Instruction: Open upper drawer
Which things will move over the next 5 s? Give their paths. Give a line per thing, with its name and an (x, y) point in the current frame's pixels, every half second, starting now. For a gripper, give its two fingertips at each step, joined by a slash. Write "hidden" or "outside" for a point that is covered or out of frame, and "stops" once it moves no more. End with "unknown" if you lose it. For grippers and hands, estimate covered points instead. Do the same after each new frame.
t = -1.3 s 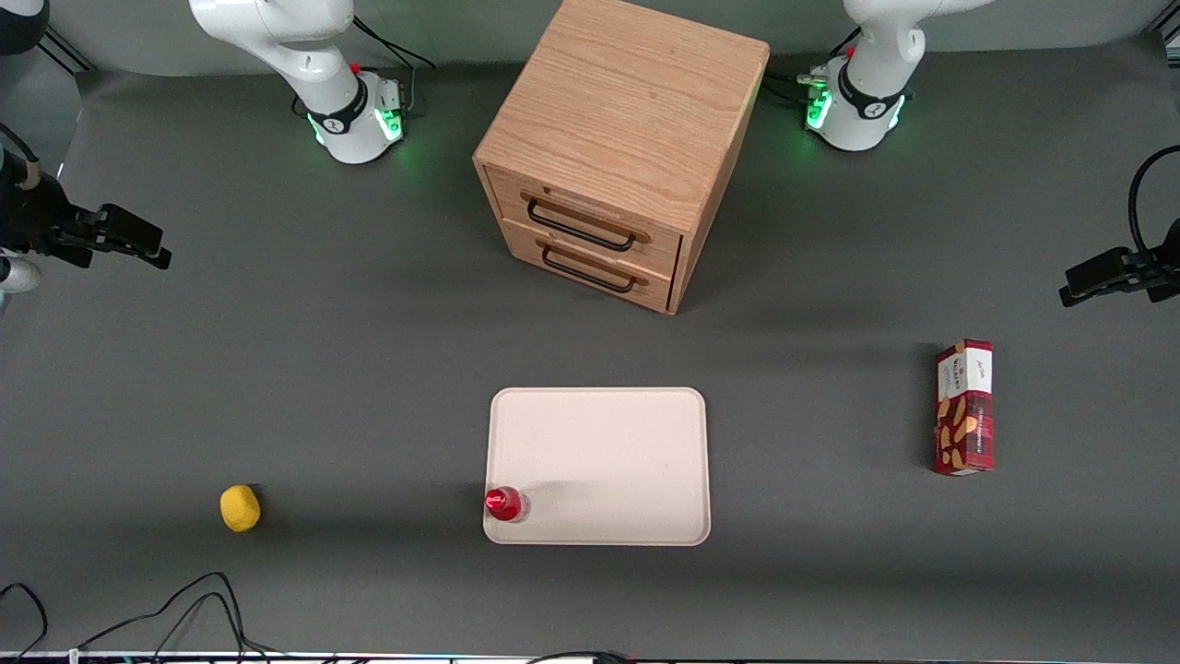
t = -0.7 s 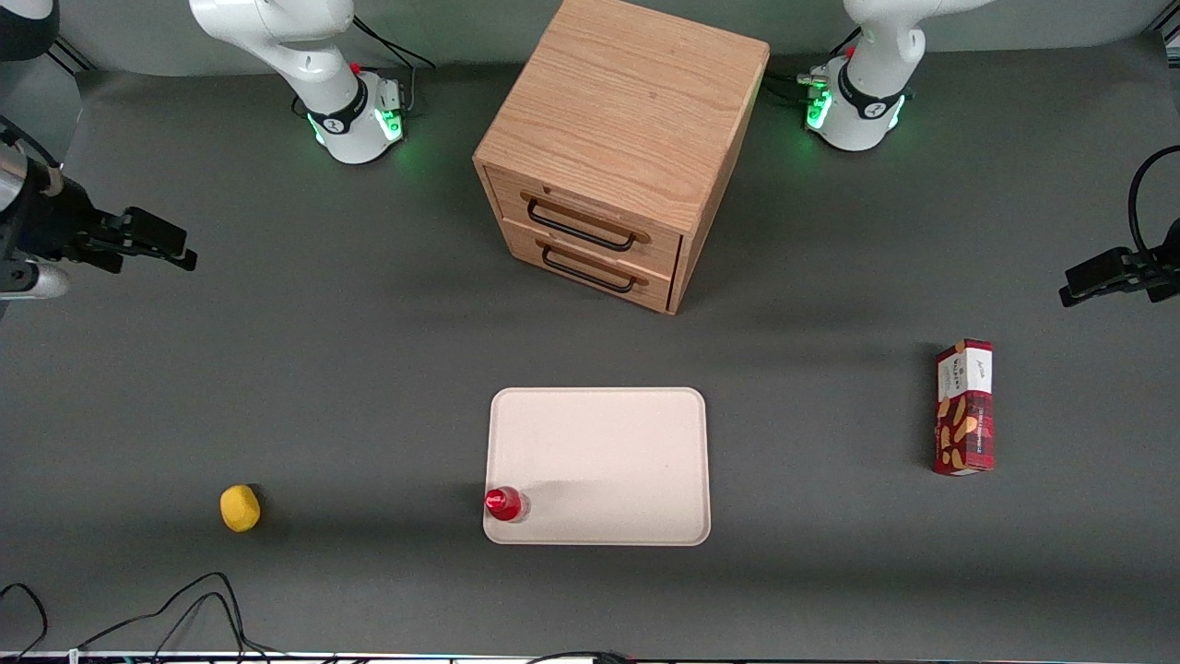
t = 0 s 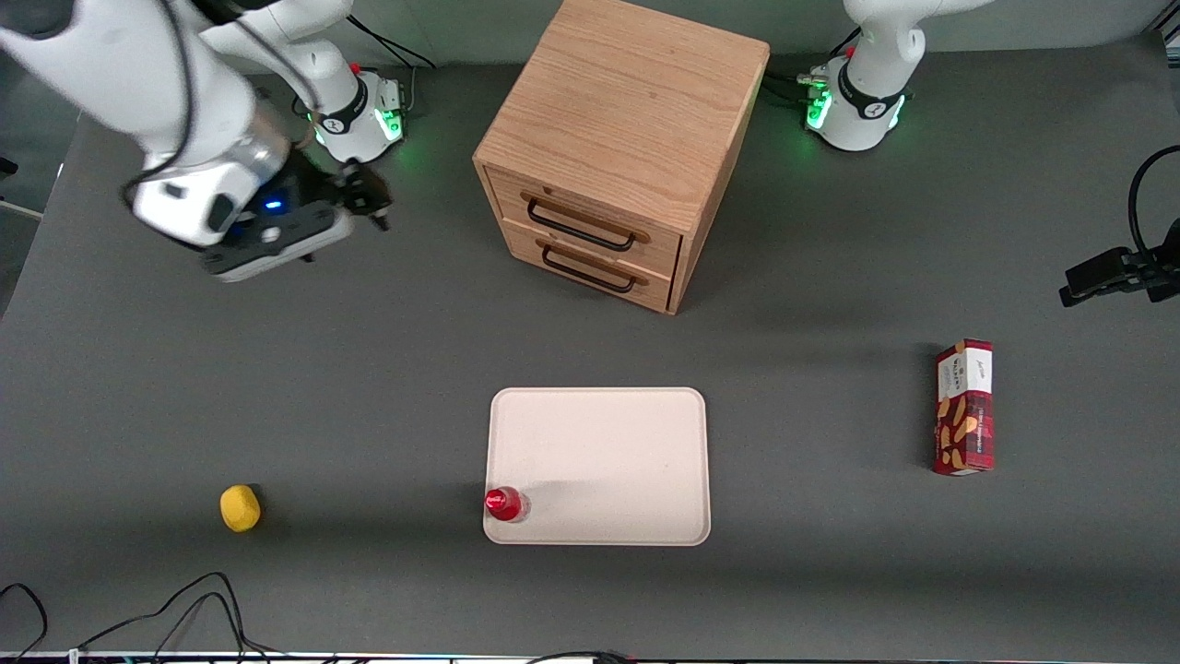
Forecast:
gripper: (313, 255)/(382, 226) (477, 210)/(533, 168) (515, 221)/(562, 175) (530, 261)/(564, 209) (536, 273)/(564, 220) (546, 289)/(571, 235) (555, 289)/(570, 232) (563, 286)/(574, 228) (569, 282)/(579, 226) (567, 288)/(577, 232) (558, 300)/(571, 245)

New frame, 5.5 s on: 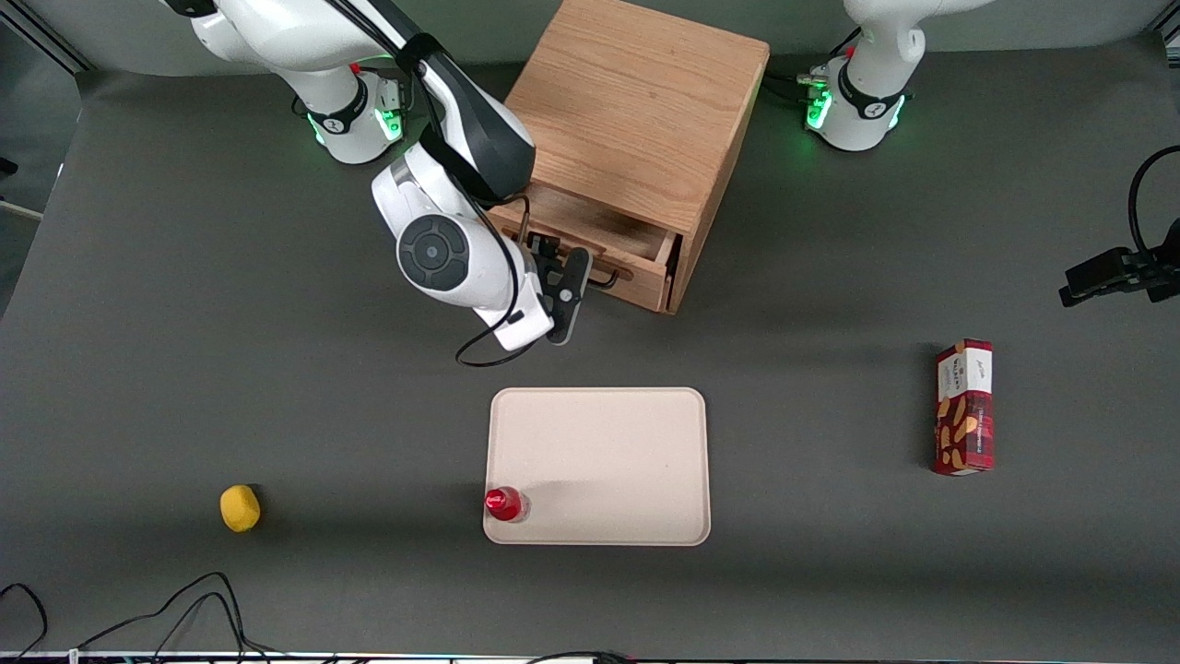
wooden upper drawer with black handle: (597, 183) (590, 199) (585, 209) (580, 220) (574, 231) (566, 247) (561, 259) (557, 268) stops
gripper: (539, 321)/(555, 266) (537, 344)/(556, 289) (527, 358)/(547, 304) (516, 371)/(537, 317) (507, 383)/(528, 328) (494, 400)/(517, 345) (487, 413)/(512, 358) (477, 424)/(504, 368) (472, 428)/(499, 372) (472, 431)/(500, 374) (451, 419)/(482, 358)

